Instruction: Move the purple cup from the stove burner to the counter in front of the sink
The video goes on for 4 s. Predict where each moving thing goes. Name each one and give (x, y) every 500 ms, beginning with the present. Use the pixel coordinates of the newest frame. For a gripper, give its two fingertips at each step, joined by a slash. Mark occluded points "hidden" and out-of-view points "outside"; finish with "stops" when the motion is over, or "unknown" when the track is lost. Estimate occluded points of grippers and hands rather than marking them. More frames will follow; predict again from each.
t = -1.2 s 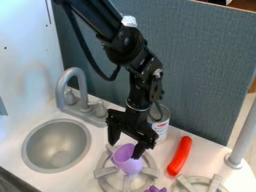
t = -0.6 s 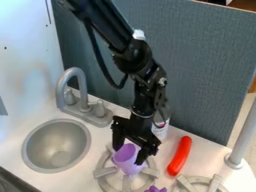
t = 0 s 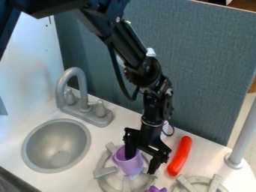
purple cup: (128, 160) (124, 159) (111, 153) (91, 155) (73, 166) (59, 175) (65, 178) (64, 179) (63, 180)
black robot gripper: (129, 161)/(150, 174) (129, 163)/(140, 170) (119, 159)/(123, 163) (99, 161)/(103, 165) (79, 173)/(83, 176) (64, 182)/(68, 186) (68, 183)/(73, 187) (64, 161)/(82, 173) (93, 151)/(114, 168)

